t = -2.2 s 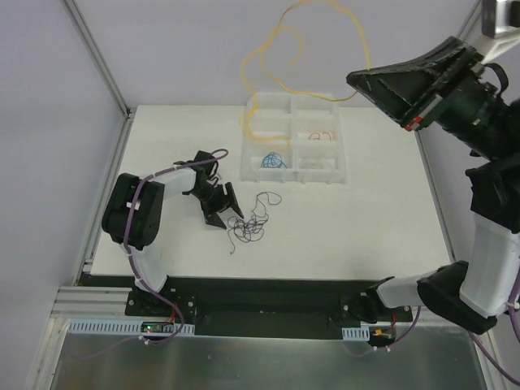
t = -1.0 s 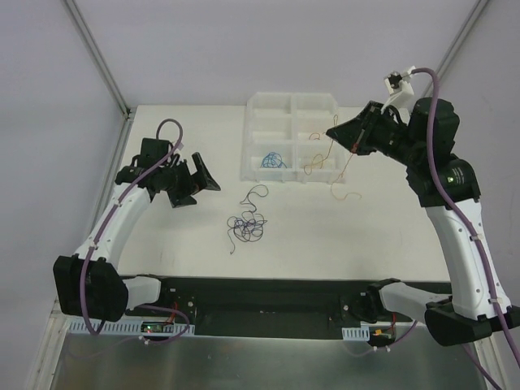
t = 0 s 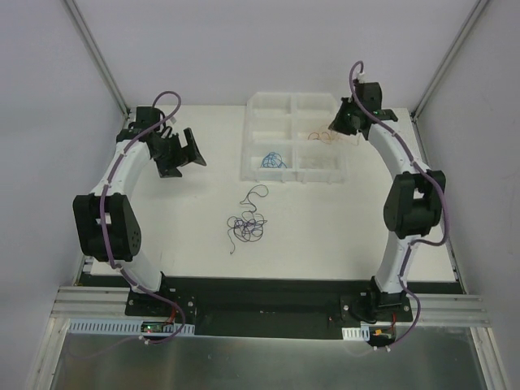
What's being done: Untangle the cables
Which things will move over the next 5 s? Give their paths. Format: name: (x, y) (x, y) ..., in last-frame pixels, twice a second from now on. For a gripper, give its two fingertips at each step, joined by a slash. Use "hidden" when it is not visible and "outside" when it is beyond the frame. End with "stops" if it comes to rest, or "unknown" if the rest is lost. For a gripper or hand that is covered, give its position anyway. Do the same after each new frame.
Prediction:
yellow cable: (334, 136) (321, 110) (280, 81) (280, 114) (268, 123) (274, 121) (274, 127) (272, 129) (271, 131) stops
robot's left gripper: (181, 174)/(205, 163) (174, 175)/(196, 163) (173, 176)/(196, 164) (172, 178)/(196, 166) (170, 178)/(193, 166) (169, 178)/(192, 166) (169, 187)/(192, 175) (168, 190)/(192, 178) (168, 189)/(192, 177) (203, 200)/(223, 193) (225, 239)/(243, 233)
robot's right gripper: (330, 127)/(330, 127) (317, 73)/(317, 73) (288, 56)/(288, 56) (283, 91)/(283, 91) (273, 103)/(273, 103) (278, 95)/(278, 95) (273, 115)/(273, 115) (265, 134)/(265, 134) (268, 126)/(284, 128) (281, 174)/(305, 170) (307, 225)/(331, 225)

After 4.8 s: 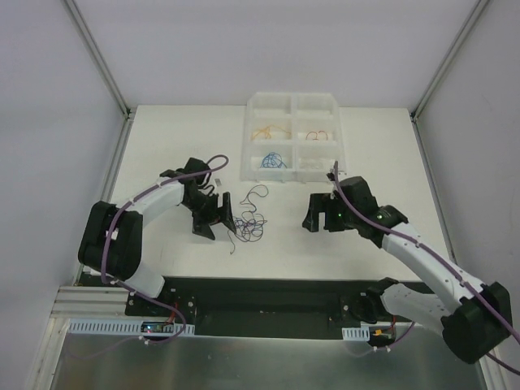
dark purple cable: (245, 227) (245, 227) (245, 227) (245, 227) (245, 228) (245, 229) (246, 228) (249, 224) (259, 191) (270, 169) (282, 172)
dark purple cable: (252, 213) (252, 213) (252, 213) (252, 213) (252, 213) (252, 213) (252, 213) (255, 212) (269, 200) (281, 195) (287, 206)
robot's left gripper: (215, 237)/(236, 230) (241, 246)/(244, 245) (271, 180)/(272, 181) (225, 225)/(244, 215) (236, 240)/(245, 234) (224, 242)/(243, 228) (225, 242)/(237, 235) (245, 222)/(246, 222) (264, 155)/(265, 155) (277, 138)/(278, 138) (283, 122)/(284, 123)
robot's right gripper: (303, 224)/(327, 222) (312, 221)/(335, 221) (312, 220)/(337, 220) (316, 219)/(340, 219) (320, 220)/(345, 220) (321, 221)/(346, 221) (319, 224)/(344, 224) (313, 225)/(337, 226) (288, 201)/(307, 192) (265, 162)/(279, 154) (281, 195)/(286, 195)

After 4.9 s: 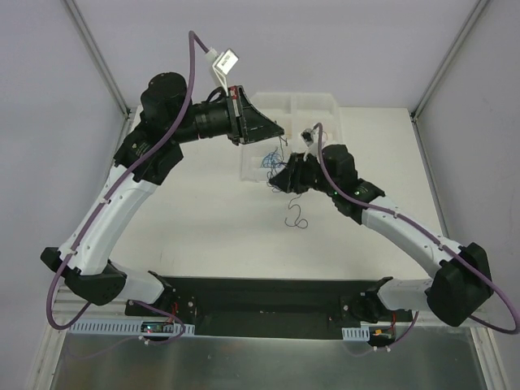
dark purple cable: (277, 165) (285, 176) (275, 167) (247, 152) (219, 138) (154, 157) (166, 160) (209, 134) (215, 177) (219, 186) (223, 192)
dark purple cable: (288, 198) (286, 217) (286, 218) (295, 215) (303, 213) (310, 213) stops
robot's left gripper: (284, 128)/(284, 128) (269, 85)/(270, 86) (266, 78)/(267, 78) (257, 59)/(258, 60) (183, 28)/(184, 29) (93, 20)/(95, 21) (182, 60)/(184, 60) (167, 78)/(169, 78) (197, 109)/(199, 109) (192, 165)/(194, 165) (216, 189)/(223, 185)
robot's right gripper: (271, 179)/(277, 178) (306, 224)/(316, 224) (297, 219)/(316, 210) (272, 203)/(291, 190) (298, 206)/(307, 205) (347, 213)/(362, 215) (336, 202)/(357, 203) (332, 198)/(354, 200) (327, 200)/(349, 202) (332, 207)/(354, 209) (336, 215)/(360, 217)

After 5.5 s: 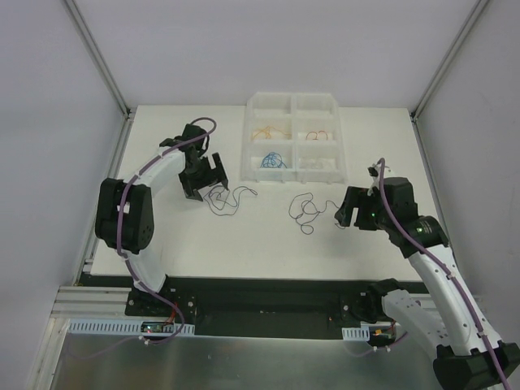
dark purple cable: (227, 199) (228, 199) (233, 189) (238, 160) (261, 99) (262, 88) (267, 94) (274, 103) (269, 108) stops
robot's left gripper: (202, 199)/(227, 188) (208, 209)/(224, 198) (223, 205)/(224, 205) (227, 162)/(228, 161) (247, 75)/(248, 74) (246, 90)/(247, 89) (250, 87)/(251, 87) (265, 105)/(267, 105) (255, 107)/(268, 106) (251, 123)/(265, 120) (260, 223)/(272, 221)
robot's right gripper: (337, 215)/(360, 217) (339, 217)/(363, 219) (340, 219)/(365, 220) (345, 219)/(370, 220) (367, 204)/(395, 208) (392, 201)/(424, 207) (394, 196)/(425, 202) (389, 195)/(420, 200) (381, 197)/(412, 202) (345, 213)/(372, 221) (317, 203)/(331, 214)

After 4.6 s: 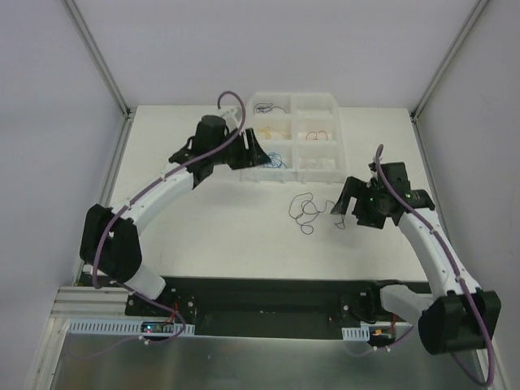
dark purple cable: (313, 213) (313, 213) (311, 213) (277, 210) (266, 210) (274, 220) (269, 235) (266, 242) (266, 243) (267, 243) (267, 228)
robot's left gripper: (257, 162)/(270, 160) (261, 221)/(274, 220) (261, 215)/(274, 214) (244, 206)/(260, 207) (253, 196)/(268, 199) (256, 212)/(274, 212) (230, 215)/(249, 214) (228, 219)/(248, 216) (229, 219)/(249, 217) (224, 222)/(244, 220) (223, 221)/(244, 218)
robot's right gripper: (332, 212)/(357, 221) (317, 202)/(329, 214) (319, 207)/(319, 207) (277, 187)/(277, 187) (271, 180)/(271, 180) (293, 188)/(293, 188) (269, 234)/(271, 234) (263, 229)/(286, 227) (258, 240)/(279, 243) (264, 243)/(272, 245) (271, 222)/(271, 222)

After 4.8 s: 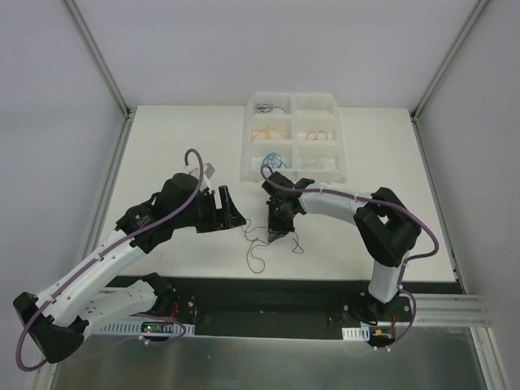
dark purple cable: (268, 243) (267, 211) (264, 211) (275, 199) (268, 141) (265, 86) (270, 91) (271, 90) (271, 91) (268, 98) (266, 106)
robot's left gripper: (225, 223)/(245, 220) (231, 209)/(252, 209) (254, 208)/(265, 212) (264, 197)/(265, 197) (260, 122)/(261, 122) (265, 84)/(265, 83) (269, 94)/(270, 93) (276, 97)/(277, 96) (272, 85)/(273, 84) (267, 101)/(268, 100) (263, 107)/(267, 103)
robot's right gripper: (270, 240)/(270, 240) (267, 203)/(267, 203) (263, 204)/(263, 204) (271, 204)/(286, 204) (327, 198)/(351, 200) (367, 192)/(399, 197) (382, 185)/(415, 192) (381, 181)/(414, 188) (382, 181)/(414, 188) (378, 179)/(410, 187) (375, 177)/(406, 186)

